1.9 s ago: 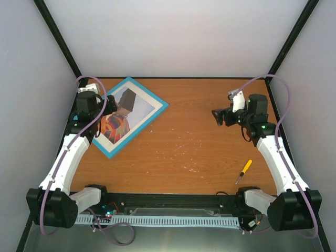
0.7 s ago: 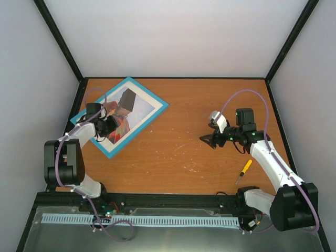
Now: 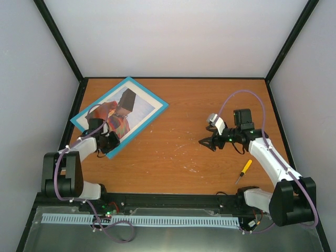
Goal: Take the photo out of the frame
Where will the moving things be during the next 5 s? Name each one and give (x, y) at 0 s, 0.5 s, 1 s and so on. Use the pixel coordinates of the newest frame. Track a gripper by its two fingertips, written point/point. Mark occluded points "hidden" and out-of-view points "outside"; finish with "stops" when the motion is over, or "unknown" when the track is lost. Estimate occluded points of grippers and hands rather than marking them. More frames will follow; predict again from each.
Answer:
blue-edged picture frame: (120, 114) (138, 122) (148, 125) (151, 125) (156, 124) (162, 123) (167, 122) (171, 126) (176, 130) stops
robot's left gripper: (119, 143)/(119, 143) (147, 144)/(147, 144) (169, 130)/(175, 130) (119, 129)/(130, 122) (119, 132)/(128, 127) (135, 134)/(144, 131) (138, 134)/(146, 132) (140, 138)/(147, 137) (143, 147)/(151, 145) (136, 139)/(144, 138) (133, 126)/(143, 129)
robot's right gripper: (199, 142)/(206, 129) (199, 142)/(206, 130) (199, 142)/(206, 130) (198, 138)/(206, 129) (198, 138)/(206, 130) (200, 131)/(208, 127) (201, 137)/(207, 135) (203, 151)/(207, 147) (206, 160)/(209, 154) (202, 163)/(202, 153) (199, 163)/(199, 155)

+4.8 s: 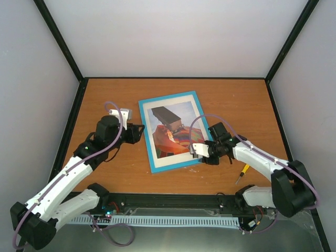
blue-edged picture frame: (176, 130) (176, 130) (176, 128) (178, 127) (178, 127) (179, 128) (182, 128) (184, 126) (188, 127) (190, 127) (194, 129)
robot's left gripper: (133, 125)/(144, 127) (133, 127)/(144, 131) (138, 129)/(149, 133) (163, 145)/(170, 156) (167, 147)/(172, 161) (171, 148)/(172, 158) (173, 149)/(173, 154) (183, 140)/(184, 145) (189, 139)/(190, 144) (193, 139)/(194, 143) (166, 126)/(179, 146)
robot's right gripper: (200, 161)/(199, 153) (199, 165)/(198, 158) (195, 161)/(195, 158) (195, 156)/(194, 153) (194, 156)/(194, 153) (193, 155)/(193, 152) (195, 156)/(195, 150) (206, 151)/(206, 134) (215, 145)/(214, 131) (218, 141)/(218, 133) (221, 139)/(220, 134)

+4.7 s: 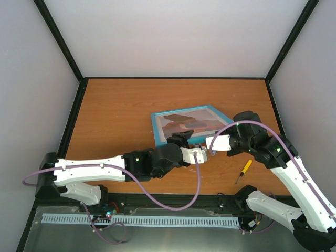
blue-edged picture frame: (192, 127) (195, 131) (198, 134) (196, 141) (195, 145) (199, 126) (199, 115) (195, 119) (190, 124) (187, 128) (185, 131)
robot's left gripper: (192, 130)/(197, 145) (155, 134)/(166, 154) (153, 144)/(162, 161) (159, 150)/(164, 165) (164, 156)/(165, 162) (169, 139)/(171, 144) (164, 120)/(167, 124) (164, 116)/(166, 119) (160, 110)/(161, 110) (155, 117)/(157, 116) (153, 122)/(156, 119)
robot's right gripper: (218, 138)/(218, 133) (224, 142)/(223, 137) (227, 143)/(226, 138) (225, 148)/(224, 143) (226, 153)/(225, 148) (223, 146)/(230, 121) (220, 139)/(230, 116) (212, 145)/(220, 126) (205, 156)/(212, 137) (195, 155)/(202, 139) (192, 151)/(200, 135)

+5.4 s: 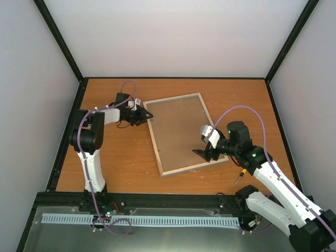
blue-edged picture frame: (184, 133) (184, 134) (184, 134) (184, 134) (182, 134) (179, 135) stops
robot's left gripper: (148, 120)/(152, 116) (139, 112)/(148, 107) (135, 106)/(150, 110) (130, 114)/(146, 117) (116, 115)/(135, 114) (114, 113)/(133, 112) (118, 113)/(137, 113) (119, 111)/(138, 112) (123, 111)/(141, 113) stops
robot's right gripper: (194, 150)/(202, 133) (197, 144)/(209, 127) (208, 134)/(223, 121) (221, 140)/(233, 133) (218, 150)/(223, 146) (214, 155)/(218, 148) (241, 152)/(250, 146) (246, 169)/(258, 162) (242, 169)/(253, 165) (234, 165)/(241, 162) (236, 166)/(242, 162)

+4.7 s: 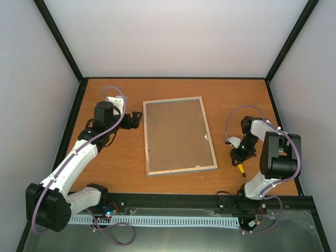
yellow screwdriver: (242, 170) (244, 169) (233, 128) (215, 121) (206, 121) (205, 121) (205, 121) (205, 121) (205, 121) (196, 130) (190, 142)
robot's left gripper: (123, 112)/(141, 114) (124, 112)/(142, 114) (123, 113)/(141, 116) (126, 109)/(138, 110) (175, 131)/(181, 138) (195, 126)/(200, 133) (202, 128)/(204, 130) (203, 128)/(205, 130) (203, 128)/(204, 130) (196, 128)/(197, 130) (185, 147)/(186, 149)
robot's right gripper: (234, 165)/(240, 161) (238, 164)/(241, 162) (232, 122)/(234, 121) (209, 106)/(210, 105) (208, 113)/(209, 112) (207, 114)/(208, 113) (207, 114)/(208, 114) (207, 114)/(208, 114) (207, 115)/(207, 114) (204, 116)/(211, 104) (201, 139)/(202, 126)

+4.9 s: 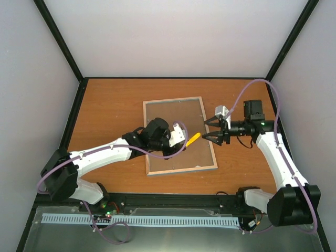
yellow screwdriver: (190, 142) (191, 143) (192, 144) (188, 130) (173, 136) (161, 143) stops
robot's left gripper: (184, 147)/(185, 149) (186, 148)/(186, 150) (185, 148)/(186, 150) (170, 123)/(179, 132) (131, 108)/(138, 107) (129, 110)/(135, 108) (128, 110)/(135, 108) (128, 110)/(135, 108) (130, 113)/(135, 111) (141, 134)/(147, 132) (146, 136)/(148, 135)
robot's right gripper: (202, 136)/(205, 123) (193, 151)/(193, 139) (192, 147)/(192, 142) (190, 133)/(190, 129) (175, 140)/(176, 137) (160, 145)/(161, 142) stops

